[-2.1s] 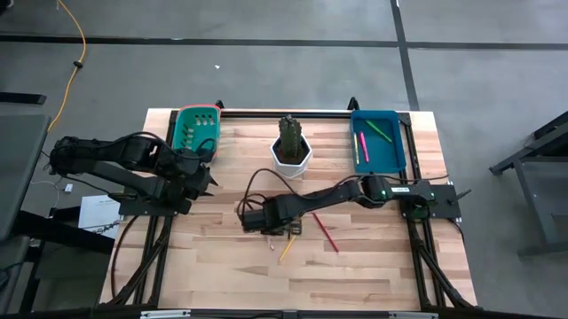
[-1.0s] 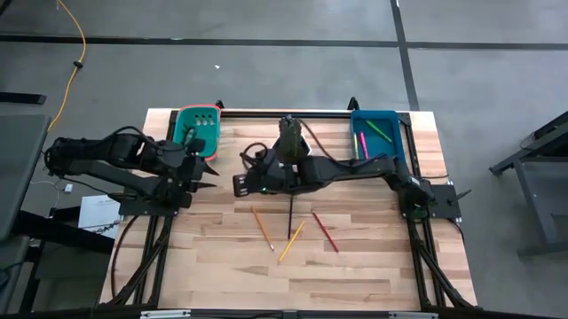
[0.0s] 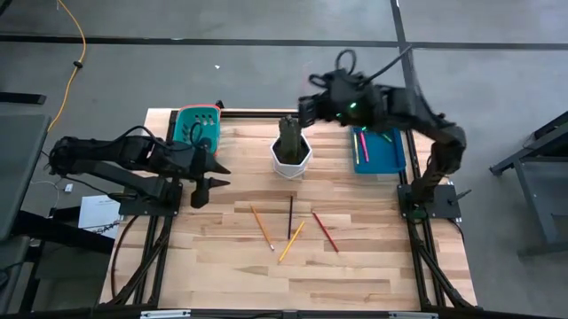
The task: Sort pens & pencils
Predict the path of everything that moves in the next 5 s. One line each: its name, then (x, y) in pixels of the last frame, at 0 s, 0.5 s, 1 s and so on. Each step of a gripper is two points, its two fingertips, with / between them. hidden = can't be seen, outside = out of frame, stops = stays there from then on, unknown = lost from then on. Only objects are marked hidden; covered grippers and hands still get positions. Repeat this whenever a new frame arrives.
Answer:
pale pink pen: (305, 84) (347, 90) (362, 83) (375, 109) (381, 132) (375, 139) (370, 143) stops
robot's left gripper: (230, 174)/(230, 183) (237, 177)/(236, 186) (240, 178)/(239, 187) (239, 175)/(240, 183) (239, 173)/(240, 181) (239, 173)/(240, 181) (242, 178)/(243, 186) (253, 200)/(251, 208) (256, 212)/(252, 218) (258, 215)/(253, 220) (262, 216)/(256, 221)
robot's right gripper: (300, 100)/(301, 100) (347, 92)/(348, 92) (362, 83)/(363, 83) (374, 112)/(374, 112) (379, 135)/(380, 135) (374, 143)/(375, 143) (371, 138)/(375, 138) (357, 132)/(360, 132) (353, 142)/(355, 141) (343, 158)/(345, 156) (338, 166)/(340, 164)

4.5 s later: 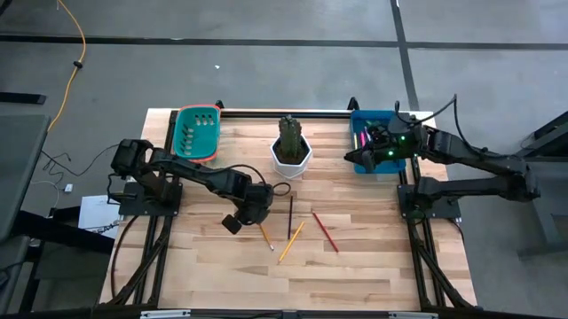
orange pencil: (263, 228) (263, 228) (263, 228) (263, 228) (263, 229) (263, 229) (263, 229) (267, 222) (264, 207) (247, 175) (231, 143)
robot's left gripper: (258, 215)/(253, 220) (262, 216)/(256, 221) (260, 221)/(254, 225) (259, 222)/(253, 226) (260, 221)/(254, 225) (258, 222)/(257, 224) (258, 223)/(257, 224) (261, 217)/(260, 218) (257, 204)/(256, 204) (246, 174)/(246, 175) (226, 140)/(226, 142)
robot's right gripper: (343, 158)/(345, 156) (338, 166)/(340, 164) stops

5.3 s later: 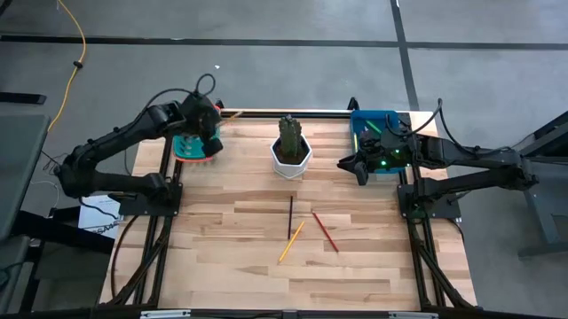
orange pencil: (221, 124) (212, 113) (209, 117) (204, 121) (200, 125) (198, 127) (201, 126) (204, 125) (207, 125) (209, 129) (207, 139)
robot's left gripper: (214, 128)/(215, 130) (206, 119)/(207, 120) (202, 124)/(203, 125) (197, 129)/(198, 129) (194, 131)/(196, 132) (195, 131)/(196, 131) (194, 131)/(196, 131) (199, 124)/(200, 124) (204, 130)/(205, 130) (204, 126)/(208, 126) (207, 126)/(212, 126)
robot's right gripper: (337, 166)/(338, 163) (336, 170)/(337, 167) (336, 173)/(337, 170) (335, 173)/(336, 170) (335, 176)/(335, 173) (335, 177)/(336, 174) stops

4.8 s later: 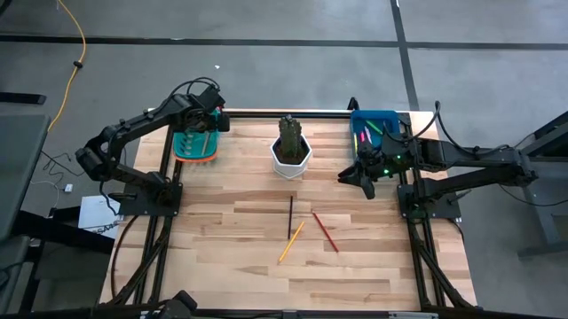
robot's left gripper: (203, 127)/(209, 127) (221, 118)/(225, 120) (243, 148)/(245, 152) (253, 195)/(255, 199) (263, 225)/(265, 229) (272, 232)/(275, 237) (281, 227)/(285, 231) (289, 224)/(293, 227) (280, 221)/(284, 224) (282, 222)/(287, 224) (288, 224)/(292, 226)
robot's right gripper: (337, 181)/(338, 177) (337, 181)/(338, 177) (338, 182)/(338, 178) (342, 194)/(343, 191) (340, 211)/(340, 207) (336, 207)/(338, 203) stops

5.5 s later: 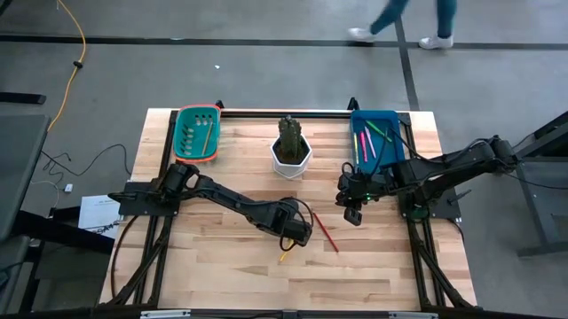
robot's left gripper: (287, 223)/(291, 226) (283, 230)/(286, 234) (257, 230)/(259, 236) (234, 229)/(234, 236) (218, 223)/(219, 230) (214, 221)/(215, 228) stops
robot's right gripper: (336, 204)/(337, 199) (336, 210)/(336, 206) (317, 217)/(317, 213) (303, 222)/(306, 219) (312, 228)/(316, 225) (320, 235)/(324, 232) (323, 239)/(327, 236) (318, 224)/(321, 221) (320, 226)/(324, 224) stops

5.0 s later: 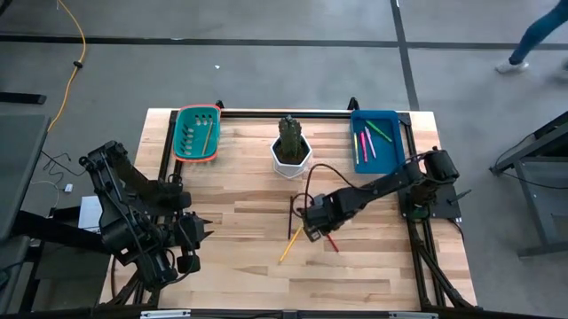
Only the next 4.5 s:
red pencil: (326, 232) (326, 232) (326, 233) (326, 233) (328, 232) (328, 230) (331, 228) (330, 228) (329, 228) (313, 223)
robot's right gripper: (323, 227)/(326, 224) (322, 230)/(326, 228) (322, 232)/(326, 230) (324, 231)/(328, 229) (325, 230)/(327, 229) (327, 228)/(329, 227) (331, 226)/(332, 225) (328, 226)/(329, 225) (328, 226)/(328, 226) (312, 222)/(312, 222)

